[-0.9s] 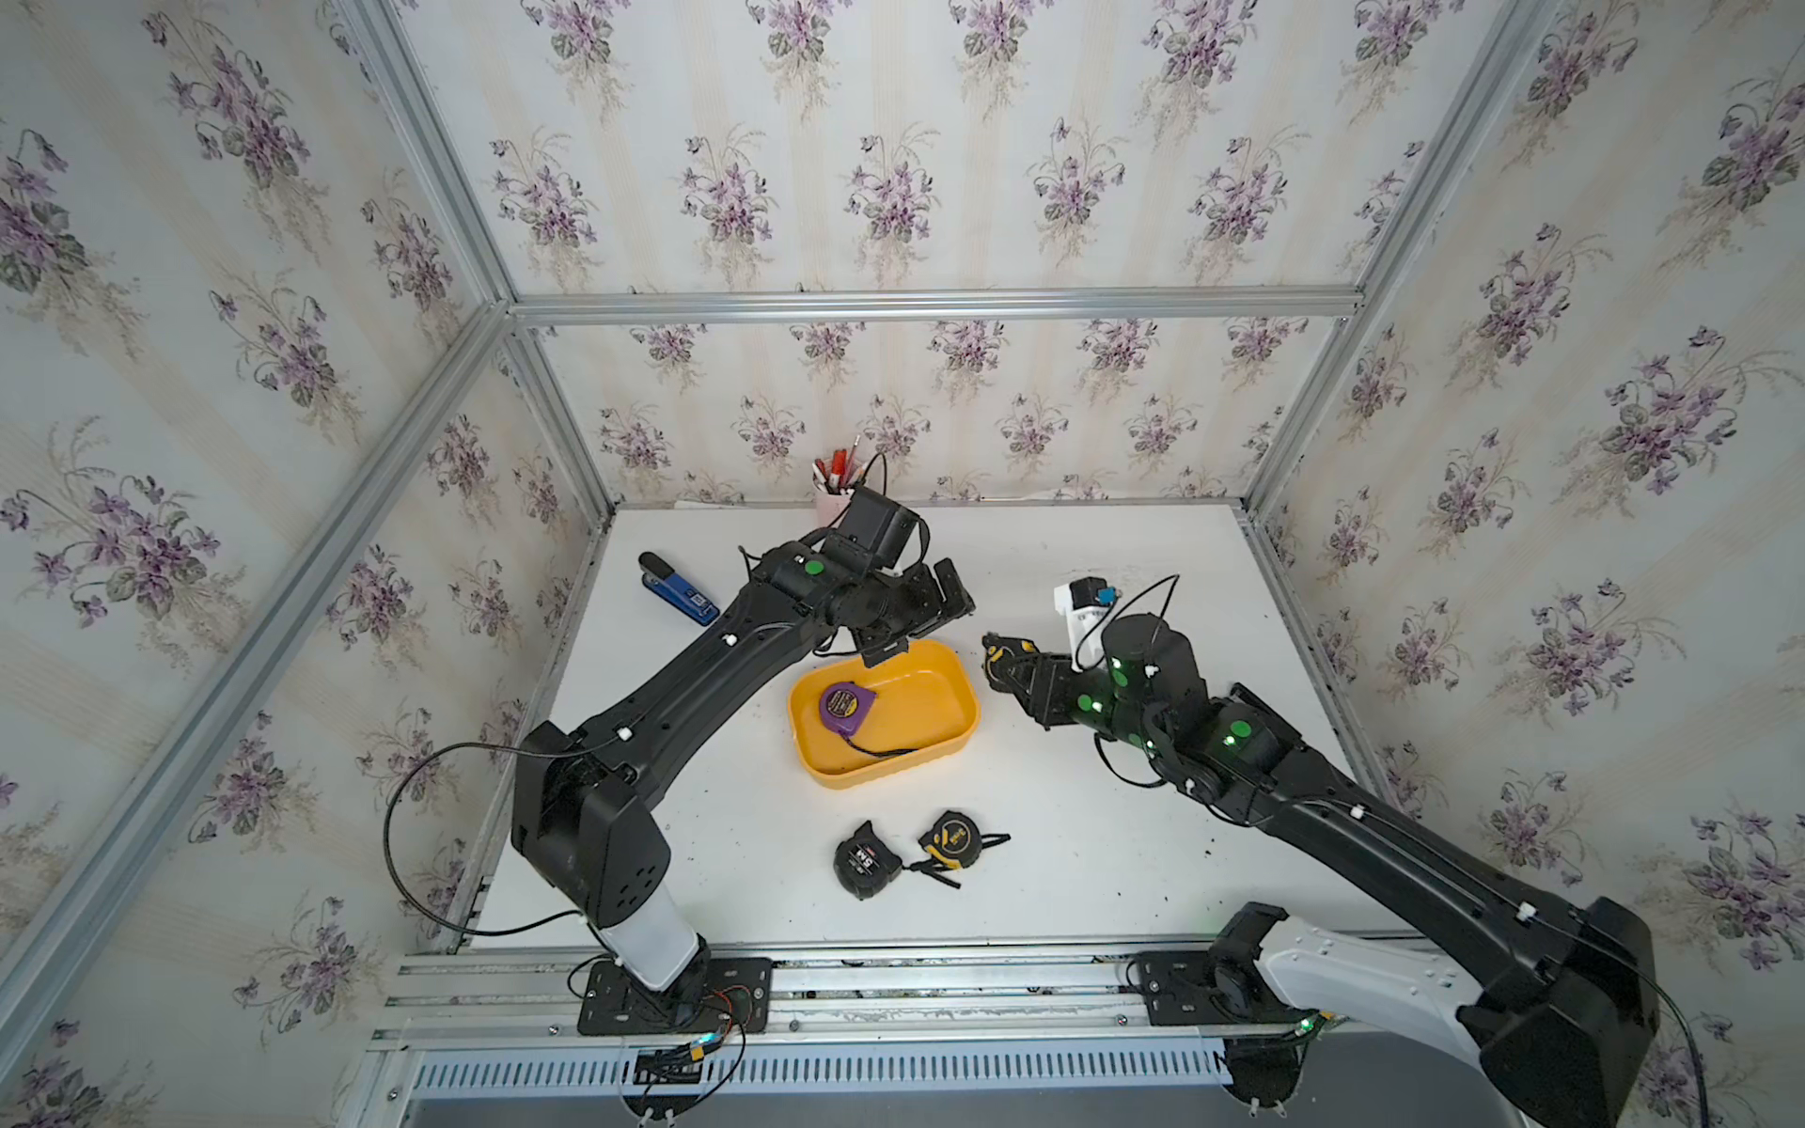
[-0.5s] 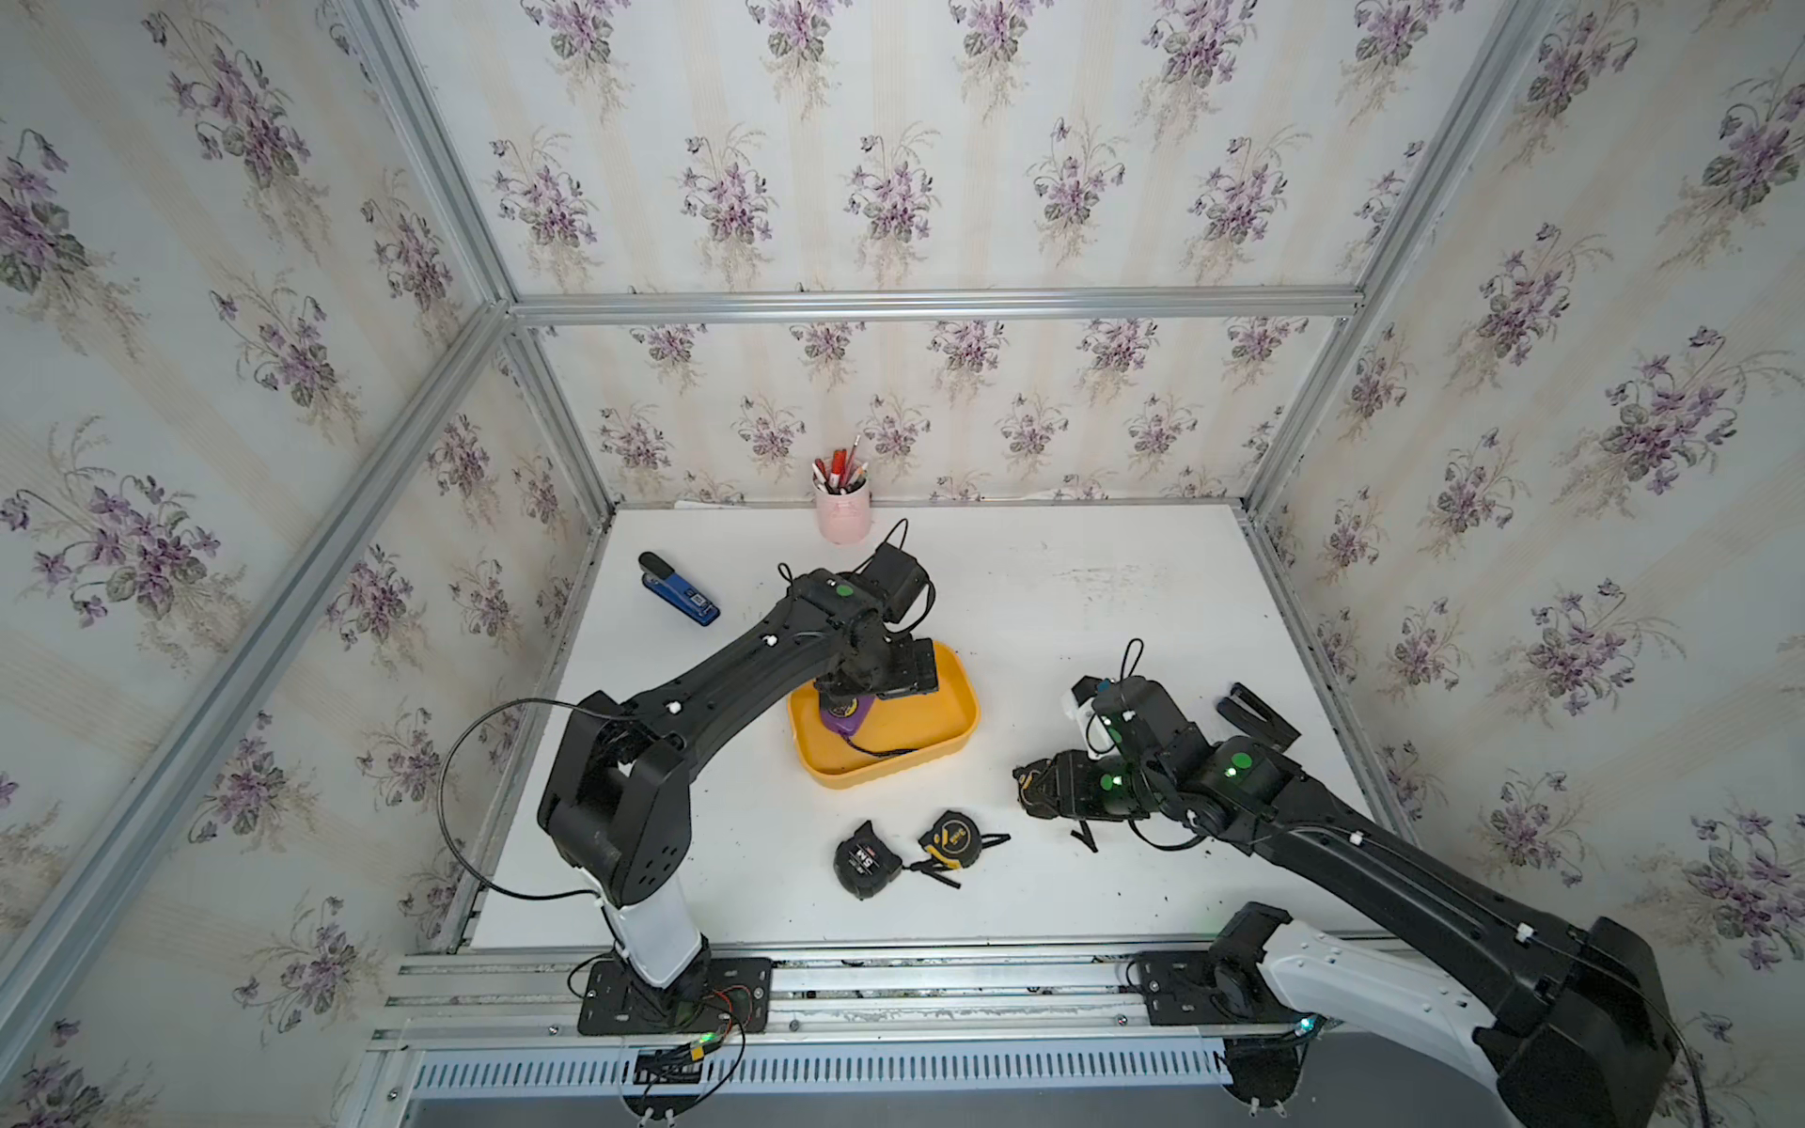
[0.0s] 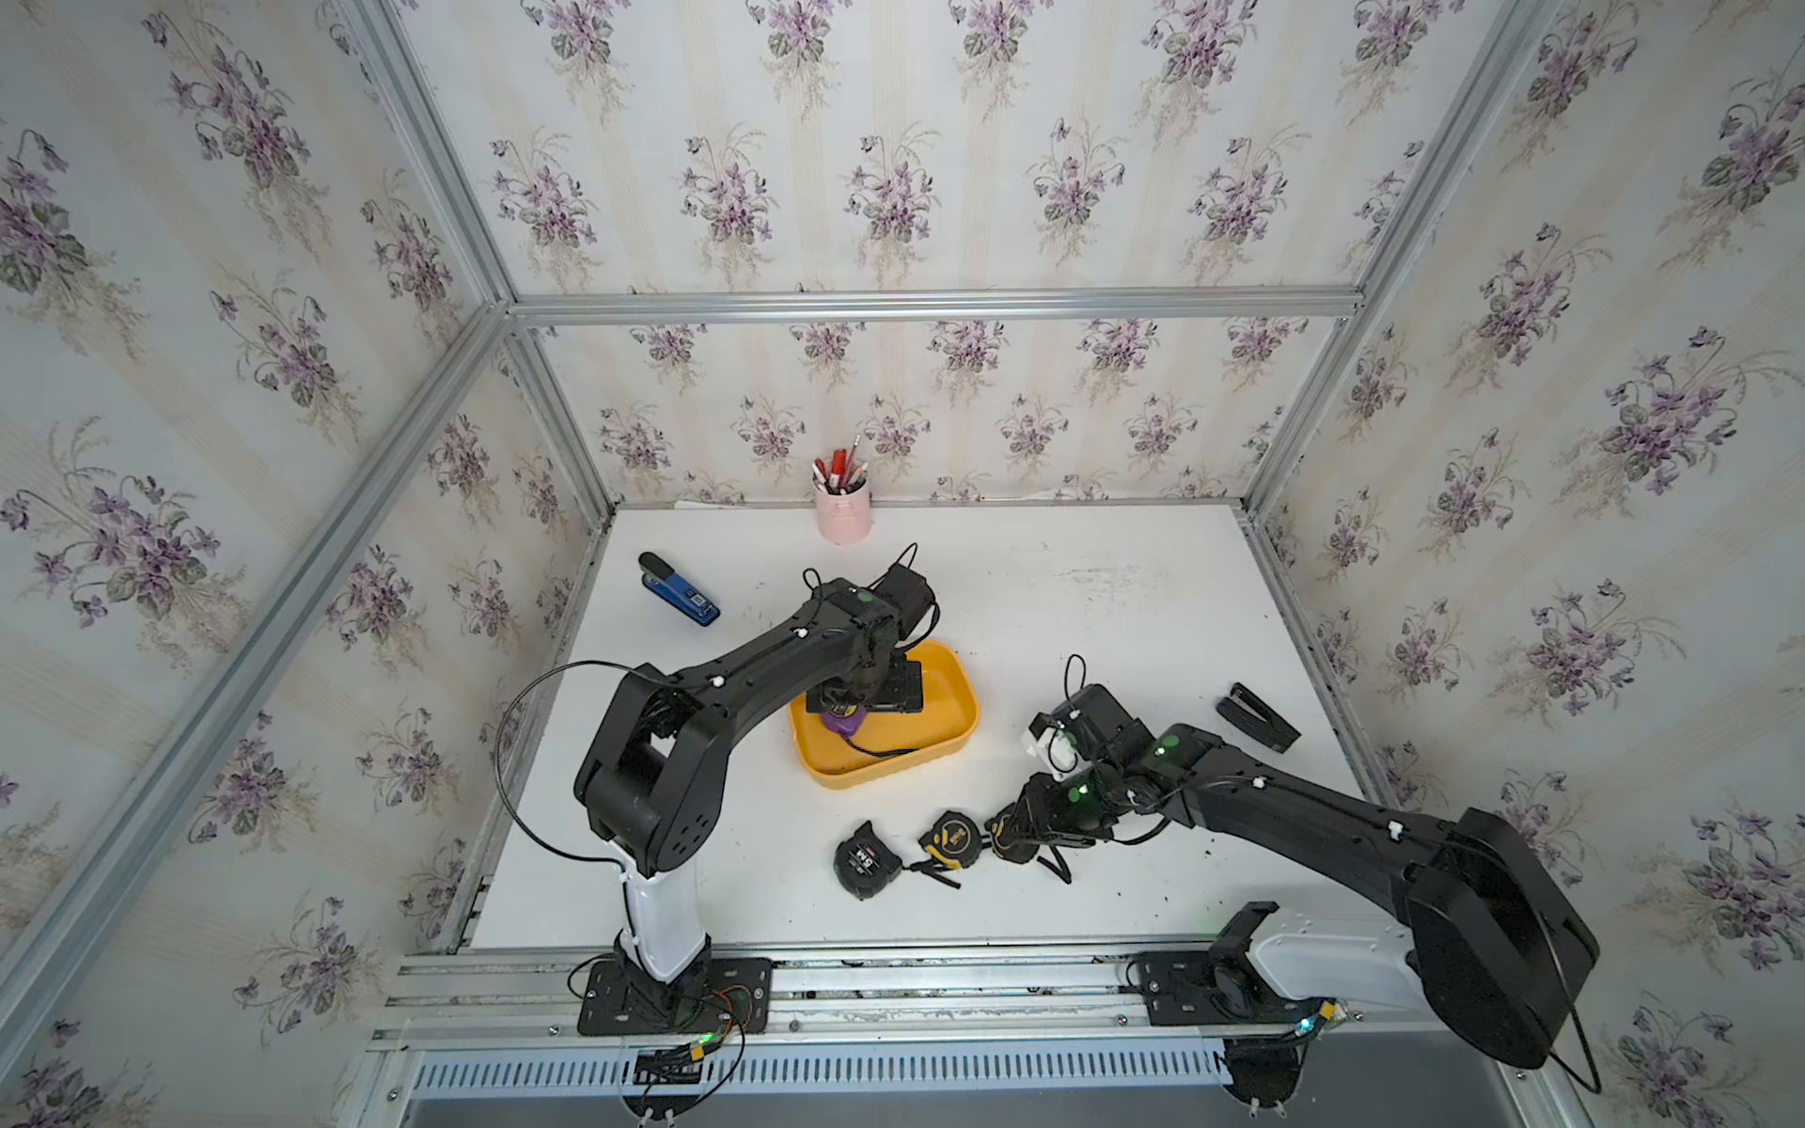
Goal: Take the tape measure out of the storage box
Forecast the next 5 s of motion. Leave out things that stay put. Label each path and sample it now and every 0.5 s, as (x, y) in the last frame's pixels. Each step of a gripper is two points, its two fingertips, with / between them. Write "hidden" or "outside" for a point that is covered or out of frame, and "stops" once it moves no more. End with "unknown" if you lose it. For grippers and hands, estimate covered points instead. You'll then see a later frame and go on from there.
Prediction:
purple tape measure: (843, 708) (843, 708) (843, 708) (843, 708) (845, 707) (851, 705) (872, 653) (915, 618) (942, 618) (957, 624) (1001, 645)
robot's left gripper: (831, 705)/(901, 705) (827, 701)/(896, 702) (817, 711)/(886, 715) (808, 721)/(876, 725) (817, 709)/(883, 716) (836, 699)/(872, 703) (848, 655)/(894, 653) (903, 632)/(942, 604) (926, 633)/(960, 598) (941, 635)/(974, 599) (931, 630)/(980, 577)
robot's right gripper: (1006, 834)/(1027, 837) (996, 840)/(1024, 844) (1004, 825)/(1059, 831) (1032, 767)/(1094, 774) (1031, 757)/(1093, 765) (1028, 753)/(1088, 762) (1019, 738)/(1077, 748) (977, 661)/(1023, 667) (939, 628)/(979, 629) (934, 623)/(953, 624) (975, 640)/(992, 641)

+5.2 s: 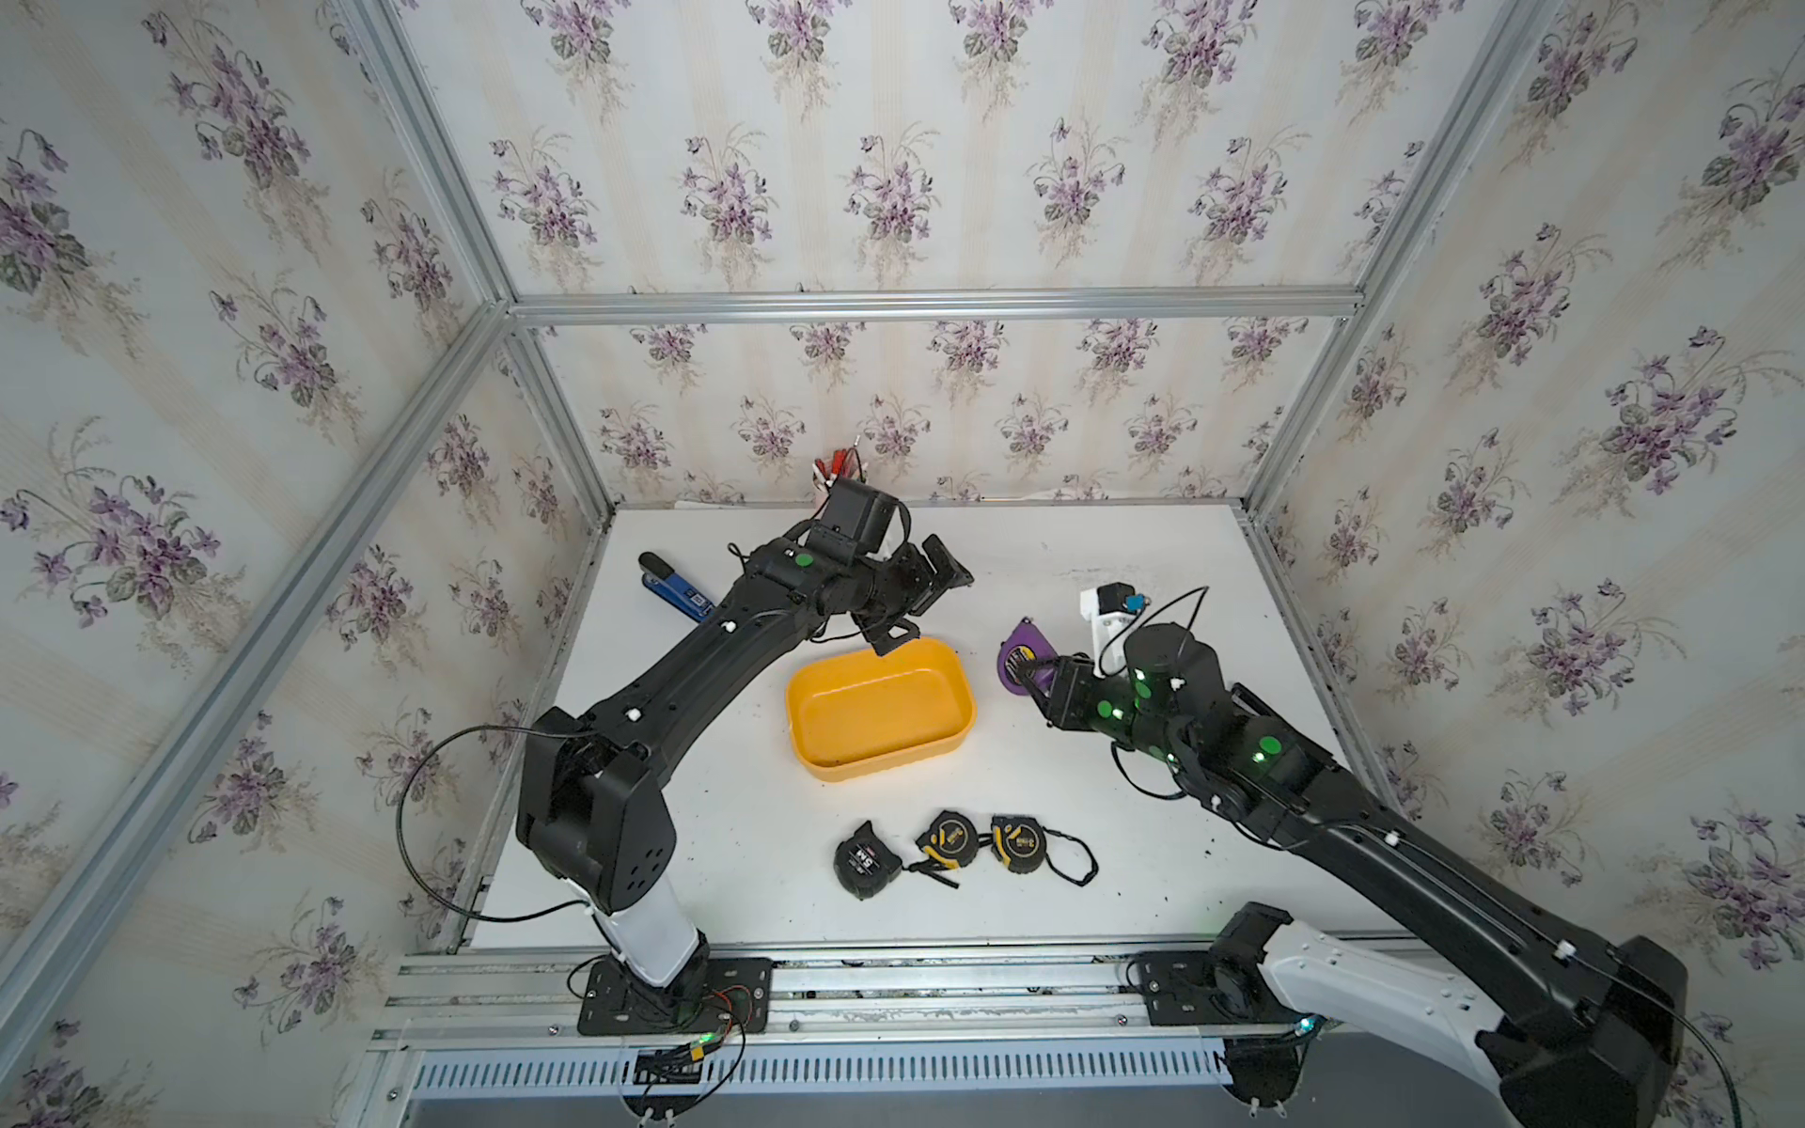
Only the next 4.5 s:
purple tape measure: (1027, 657) (1086, 778) (1063, 823) stops
robot's left gripper: (920, 628)/(970, 578) (879, 633)/(938, 597) (859, 655)/(923, 626) (859, 657)/(923, 629) (861, 658)/(924, 630) (861, 658)/(925, 631) (839, 663)/(905, 638) (728, 637)/(802, 641) (660, 679)/(732, 676) (671, 672)/(740, 670)
robot's right gripper: (1019, 668)/(1037, 671) (1078, 784)/(1099, 793) (1058, 828)/(1077, 838) (1061, 823)/(1089, 839) (1051, 794)/(1111, 829) (1058, 766)/(1118, 800) (1049, 686)/(1105, 711) (1126, 599)/(1203, 608) (1162, 638)/(1236, 652) (1150, 652)/(1220, 662)

